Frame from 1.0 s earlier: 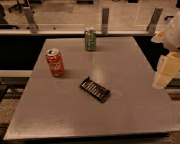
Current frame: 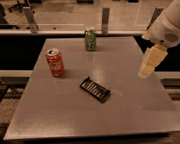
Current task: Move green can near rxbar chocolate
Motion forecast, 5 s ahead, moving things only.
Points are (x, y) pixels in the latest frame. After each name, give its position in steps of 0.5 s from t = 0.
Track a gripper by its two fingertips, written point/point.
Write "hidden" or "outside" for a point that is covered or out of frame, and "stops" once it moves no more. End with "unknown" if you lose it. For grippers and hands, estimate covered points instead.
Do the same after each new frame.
robot gripper with yellow fingers: (143, 75)/(145, 58) (130, 66)/(132, 52) (118, 58)/(120, 47) (109, 53)/(111, 44) (98, 50)/(101, 42) (93, 45)/(95, 38) (89, 41)/(92, 35) (86, 41)/(88, 34) (84, 40)/(87, 34) (86, 40)/(89, 34) (89, 39)/(90, 33)

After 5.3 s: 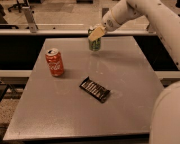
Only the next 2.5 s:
green soda can: (94, 39) (96, 44) (98, 51) (102, 57) (103, 64) (103, 68)
robot gripper with yellow fingers: (90, 39)/(91, 33) (93, 45)/(93, 38) (95, 52)/(95, 44) (98, 59)/(98, 50) (100, 66)/(100, 57) (100, 71)/(100, 61)

